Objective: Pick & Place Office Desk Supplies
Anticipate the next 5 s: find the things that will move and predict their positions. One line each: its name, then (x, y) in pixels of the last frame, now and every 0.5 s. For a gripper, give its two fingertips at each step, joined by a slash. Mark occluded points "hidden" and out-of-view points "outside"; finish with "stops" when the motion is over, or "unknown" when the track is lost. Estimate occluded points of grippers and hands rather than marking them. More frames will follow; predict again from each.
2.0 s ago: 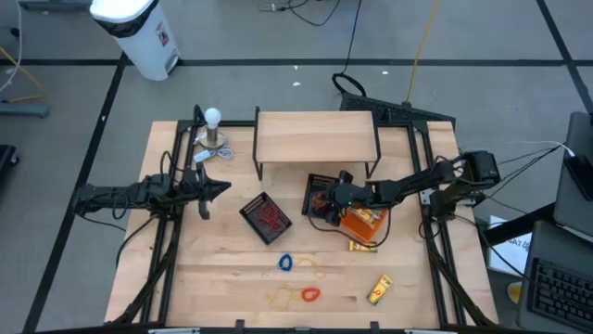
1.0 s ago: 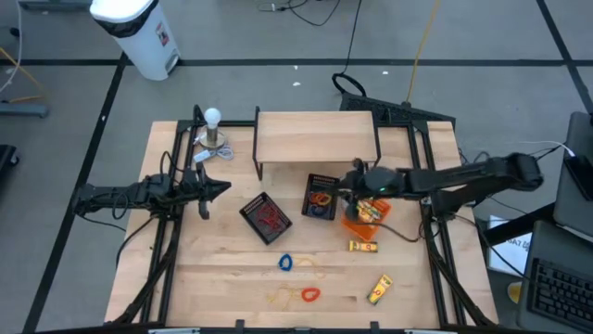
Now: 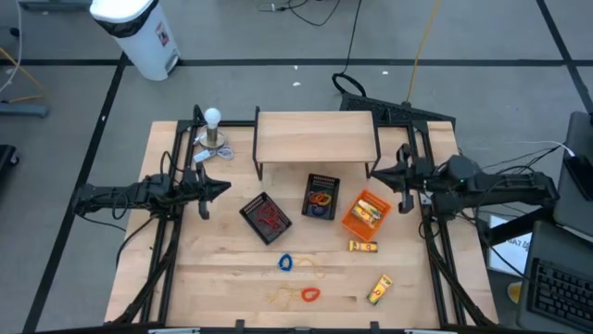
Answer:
robot's right gripper: (376, 169)/(376, 169) (385, 171)/(385, 171) (379, 180)/(379, 180) (378, 181)/(378, 181) (375, 185)/(375, 185) (372, 191)/(372, 190) (369, 219)/(368, 218) (369, 262)/(369, 260) (378, 291)/(371, 277) (385, 297)/(374, 280) (380, 295)/(370, 280)

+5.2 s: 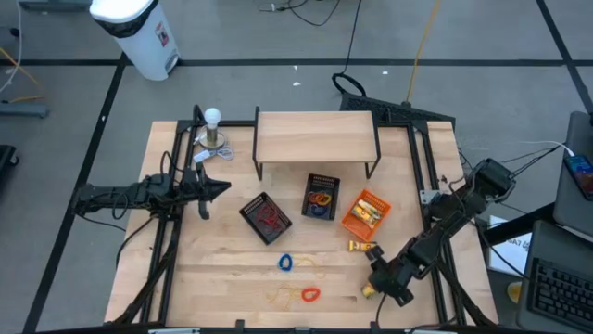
yellow glue box: (375, 285) (363, 281) (374, 242) (378, 204) (382, 195) (373, 200) (370, 205) (368, 210) (365, 220) stops
robot's right gripper: (377, 291)/(371, 281) (364, 287)/(362, 283) (376, 243)/(373, 239) (381, 209)/(379, 205) (380, 205)/(378, 200) (376, 199)/(375, 195) (366, 200)/(366, 196) (368, 215)/(369, 212) (361, 223)/(363, 220) (362, 225)/(363, 221) (363, 233)/(365, 222)

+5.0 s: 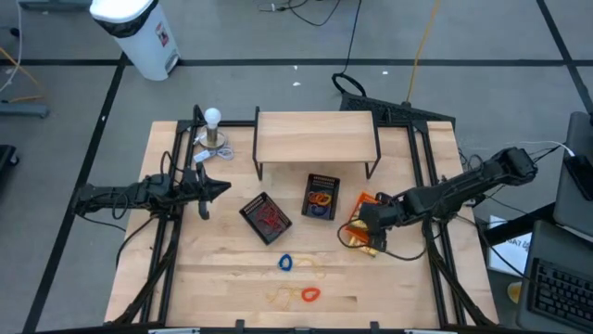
robot's left gripper: (231, 185)/(231, 186) (231, 184)/(231, 186) (231, 184)/(231, 186) (231, 184)/(231, 186) (231, 184)/(231, 186) (231, 186)/(231, 187) (232, 187)/(232, 188) (238, 190)/(239, 190) (250, 192)/(250, 193) (287, 229)/(287, 230) (308, 250)/(307, 262)
robot's right gripper: (363, 233)/(365, 222) (363, 211)/(363, 199) (372, 186)/(371, 184) (375, 182)/(375, 182) (374, 185)/(374, 185) (372, 185)/(372, 185) stops

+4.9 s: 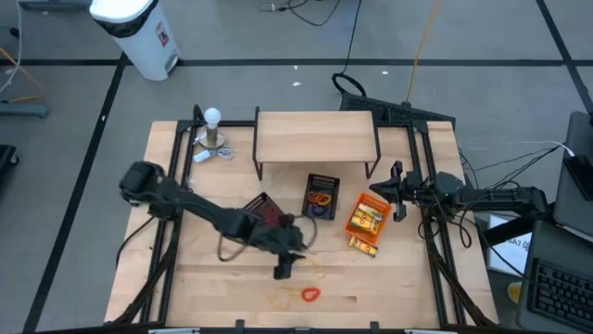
yellow rubber band: (310, 267) (310, 267) (310, 267) (311, 268) (312, 269) (309, 267) (292, 252) (266, 229) (245, 215) (235, 211) (230, 206)
robot's left gripper: (305, 248)/(305, 257) (306, 253)/(306, 267) (301, 255)/(301, 268) (300, 259)/(299, 265) (302, 263)/(302, 263) (307, 260)/(307, 260) (293, 244)/(293, 244) (258, 217)/(258, 217) (236, 203)/(236, 203) (229, 201)/(229, 201) (228, 201)/(228, 201)

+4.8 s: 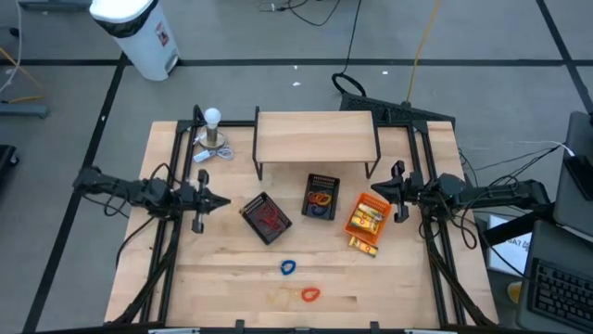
yellow rubber band: (235, 212) (223, 199) (243, 199) (261, 210) (266, 215) (267, 217) stops
robot's left gripper: (230, 201)/(230, 201) (219, 190)/(219, 190) (232, 181)/(232, 181) (259, 199)/(259, 199) (268, 208)/(268, 208) (263, 208)/(263, 208) (262, 204)/(262, 204) (262, 205)/(261, 205) (264, 207)/(263, 216) (250, 198)/(249, 198) (238, 196)/(238, 196)

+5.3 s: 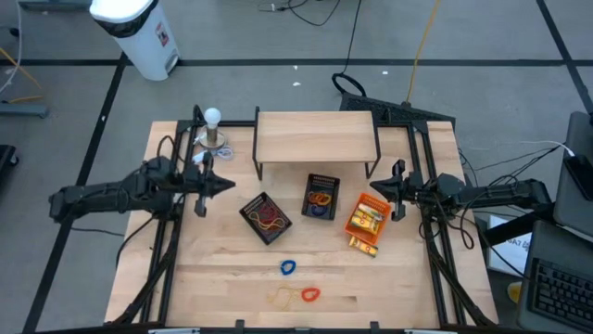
robot's left gripper: (236, 184)/(236, 185) (239, 196)/(239, 196) (240, 197)/(240, 197) (240, 198)/(240, 198) (240, 193)/(240, 194) (240, 192)/(240, 193) (240, 191)/(240, 192) (240, 191)/(240, 192) (239, 181)/(239, 182) stops
robot's right gripper: (370, 185)/(370, 185) (370, 185)/(370, 185) (370, 184)/(370, 183) (369, 183)/(369, 183) (371, 179)/(371, 179) (370, 177)/(370, 177) (360, 177)/(360, 176) (335, 221)/(336, 209) (326, 273)/(323, 255) (315, 297)/(312, 279) (314, 302)/(309, 286)

